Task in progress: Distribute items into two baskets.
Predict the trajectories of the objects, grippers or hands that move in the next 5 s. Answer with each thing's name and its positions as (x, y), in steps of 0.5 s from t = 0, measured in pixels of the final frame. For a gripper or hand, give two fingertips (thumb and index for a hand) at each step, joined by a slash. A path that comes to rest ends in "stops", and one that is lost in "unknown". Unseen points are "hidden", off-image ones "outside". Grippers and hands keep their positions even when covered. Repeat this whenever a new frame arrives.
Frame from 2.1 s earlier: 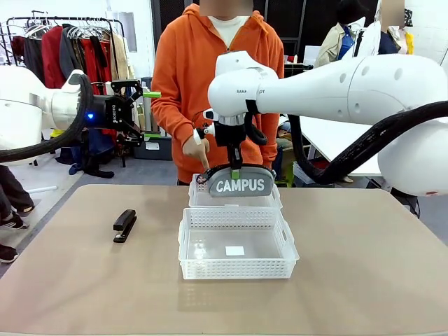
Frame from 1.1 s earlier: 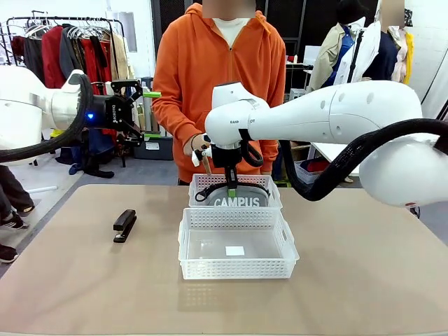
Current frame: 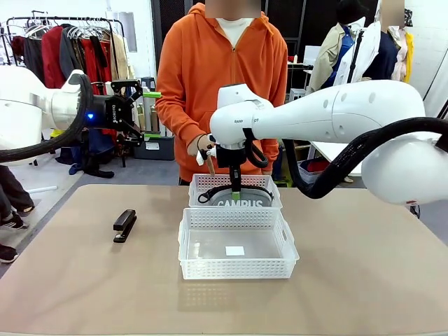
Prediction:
hand on the left: (211, 153)/(213, 176) (210, 153)/(211, 176) (211, 153)/(213, 175) (210, 152)/(211, 174) (209, 153)/(211, 174) (198, 166)/(197, 182) (187, 179)/(184, 190) (178, 190)/(173, 197) stops
robot's right gripper: (235, 191)/(236, 199) (236, 183)/(235, 195) (238, 177)/(237, 187) (239, 174)/(237, 185) (245, 170)/(242, 178) (274, 149)/(270, 143) (292, 145)/(289, 131) (287, 146)/(284, 133) (292, 141)/(286, 123) (321, 130)/(320, 98) (331, 127)/(336, 92)

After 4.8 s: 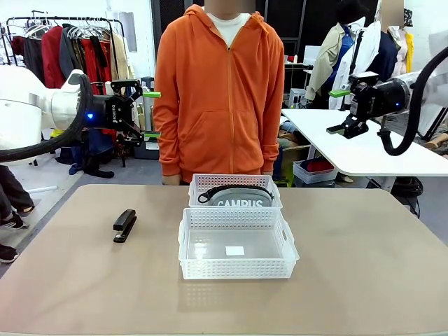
hand on the left: (179, 190)/(174, 197) (180, 190)/(175, 197) (181, 190)/(176, 197) (179, 190)/(175, 197) (179, 190)/(174, 197) (178, 190)/(174, 197) (179, 190)/(174, 197) (179, 189)/(174, 196) (174, 186)/(168, 196) (163, 180)/(152, 196) (154, 175)/(139, 196)
hand on the right: (262, 183)/(266, 191) (265, 183)/(269, 191) (288, 179)/(288, 188) (282, 176)/(278, 185) (277, 177)/(273, 185) (273, 179)/(271, 186) (270, 180)/(270, 188) (268, 181)/(269, 189) (266, 181)/(268, 189) (263, 180)/(266, 188) (261, 179)/(265, 188)
robot's right gripper: (329, 130)/(332, 95) (336, 122)/(341, 87) stops

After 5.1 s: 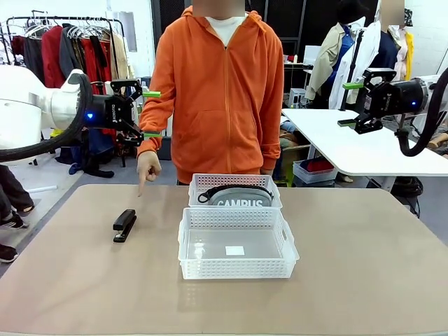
hand on the left: (155, 175)/(139, 196) (158, 174)/(142, 195) (160, 172)/(145, 193) (161, 170)/(146, 190) (162, 170)/(146, 190) (161, 171)/(145, 190) (161, 172)/(145, 192) stops
robot's left gripper: (160, 98)/(160, 133) (160, 98)/(160, 133) (155, 112)/(145, 141) (140, 131)/(118, 142) (144, 144)/(119, 151) (145, 144)/(120, 151) (148, 170)/(122, 171) (147, 192)/(119, 190) (141, 210)/(112, 208) (139, 225)/(110, 221) (137, 229)/(113, 226)

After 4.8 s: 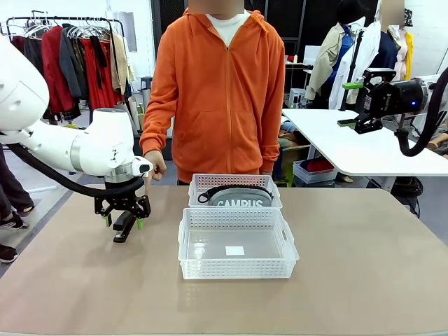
black stapler: (125, 225) (123, 226) (115, 208) (107, 189) (98, 162) (88, 119) (86, 103) stops
hand on the left: (161, 174)/(146, 195) (161, 174)/(146, 195) (162, 172)/(146, 192) (162, 170)/(146, 189) (161, 169)/(145, 187) (159, 168)/(143, 187) (162, 170)/(147, 187) (170, 176)/(159, 188) (179, 182)/(171, 188) (186, 176)/(181, 181) (199, 173)/(196, 188)
robot's left gripper: (139, 228)/(111, 225) (131, 228)/(116, 227) (126, 227)/(117, 226) (118, 208)/(107, 207) (101, 162)/(90, 162) (85, 107)/(73, 107) (94, 104)/(83, 104) stops

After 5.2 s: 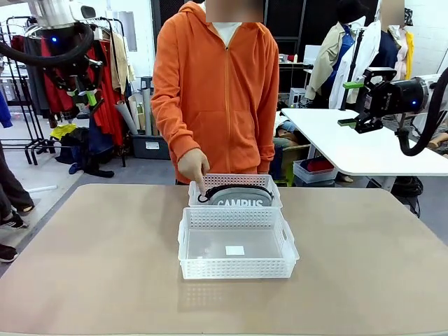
black stapler: (89, 104) (89, 104) (89, 104) (98, 102) (113, 97) (130, 91) (137, 93) (157, 100) (194, 116) (218, 136) (235, 161)
hand on the left: (205, 174)/(204, 196) (206, 174)/(204, 197) (210, 171)/(208, 197) (211, 169)/(209, 196) (211, 169)/(207, 196) (213, 168)/(210, 194) stops
robot's left gripper: (92, 104)/(81, 104) (92, 104)/(81, 104) (92, 104)/(81, 104) (98, 103)/(88, 103) (109, 99)/(101, 98) (127, 94)/(121, 92) (127, 95)/(122, 92) (153, 102)/(149, 98) (188, 117)/(186, 112) (213, 141)/(213, 134) (229, 168)/(230, 161)

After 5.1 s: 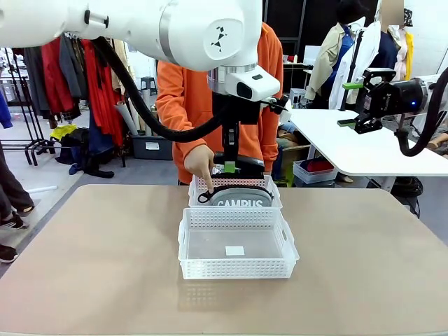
black stapler: (238, 167) (239, 167) (246, 190) (251, 216) (247, 232) (244, 240) (244, 244) stops
hand on the left: (213, 167)/(211, 193) (212, 168)/(210, 194) (213, 169)/(210, 195) (214, 169)/(211, 195) (214, 169)/(211, 196) (212, 170)/(210, 197) (209, 171)/(209, 196) (203, 170)/(203, 192) (191, 167)/(193, 181) (180, 173)/(179, 179) (183, 184)/(177, 190)
hand on the right: (261, 183)/(265, 190) (261, 183)/(265, 190) (261, 183)/(265, 190) outside outside outside outside outside (265, 183)/(268, 191) (267, 183)/(270, 191) (272, 183)/(274, 190)
robot's left gripper: (230, 169)/(230, 162) (230, 169)/(230, 161) (237, 193)/(238, 187) (243, 218)/(244, 212) (240, 236)/(241, 230) (238, 243)/(238, 238) (238, 246)/(238, 241) (237, 248)/(237, 240) (235, 247)/(234, 231) (230, 240)/(229, 224) (228, 236)/(227, 219)

